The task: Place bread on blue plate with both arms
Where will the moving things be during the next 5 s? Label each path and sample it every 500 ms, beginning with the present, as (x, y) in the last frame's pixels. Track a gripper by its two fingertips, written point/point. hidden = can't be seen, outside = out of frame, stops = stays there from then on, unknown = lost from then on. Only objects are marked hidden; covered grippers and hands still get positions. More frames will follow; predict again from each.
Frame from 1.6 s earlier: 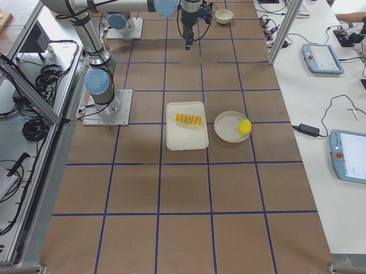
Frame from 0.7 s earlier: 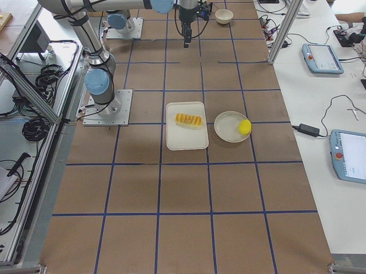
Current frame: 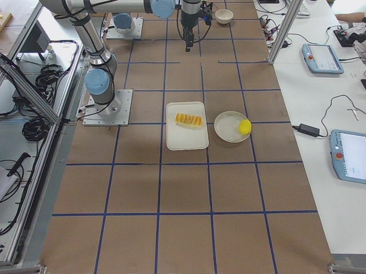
ridged yellow bread: (189, 120) (189, 120) (189, 120) (189, 120) (188, 120) (188, 120) (188, 119) (188, 119) (188, 119) (188, 117) (192, 109)
robot's right gripper: (185, 40)/(188, 52) (190, 63)/(191, 76) (193, 76)/(193, 89) (192, 88)/(190, 101) (199, 103)/(197, 116) (194, 109)/(192, 121) (193, 109)/(191, 121) (192, 109)/(191, 121) (190, 112)/(188, 124) (190, 114)/(189, 125) (191, 118)/(191, 121)

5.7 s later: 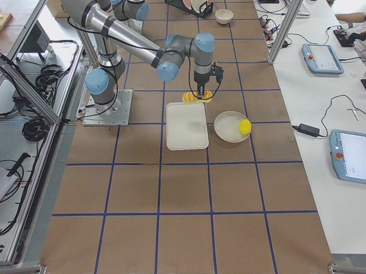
ridged yellow bread: (197, 97) (197, 72) (196, 54) (194, 55) (193, 56) (194, 56) (198, 55) (205, 54) (209, 54) stops
robot's left gripper: outside outside (196, 5)/(196, 5) (206, 32)/(207, 32) (206, 42)/(207, 42) (196, 43)/(204, 41) (198, 36)/(204, 35) (197, 27)/(203, 29) (198, 7)/(203, 11) outside outside
robot's right gripper: (200, 98)/(200, 100) (203, 64)/(203, 66) (198, 52)/(198, 53) (195, 48)/(195, 49) (194, 55)/(194, 56) (196, 56)/(196, 58) (198, 55)/(199, 56) (205, 54)/(205, 55) (212, 54)/(212, 55) (211, 55)/(212, 56) (208, 57)/(210, 59)

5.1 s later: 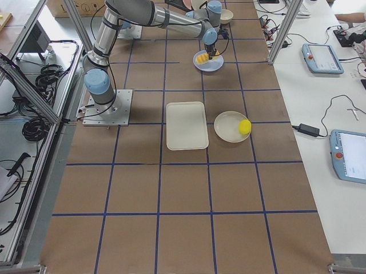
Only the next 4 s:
robot's left gripper: outside outside outside outside/(196, 3) outside/(196, 3) outside/(194, 5) (188, 1)/(193, 8) stops
robot's right gripper: (208, 56)/(210, 59) (207, 52)/(212, 60) (215, 48)/(219, 57) (213, 44)/(216, 54) (198, 42)/(198, 52) (191, 42)/(191, 53) (192, 40)/(193, 51) stops

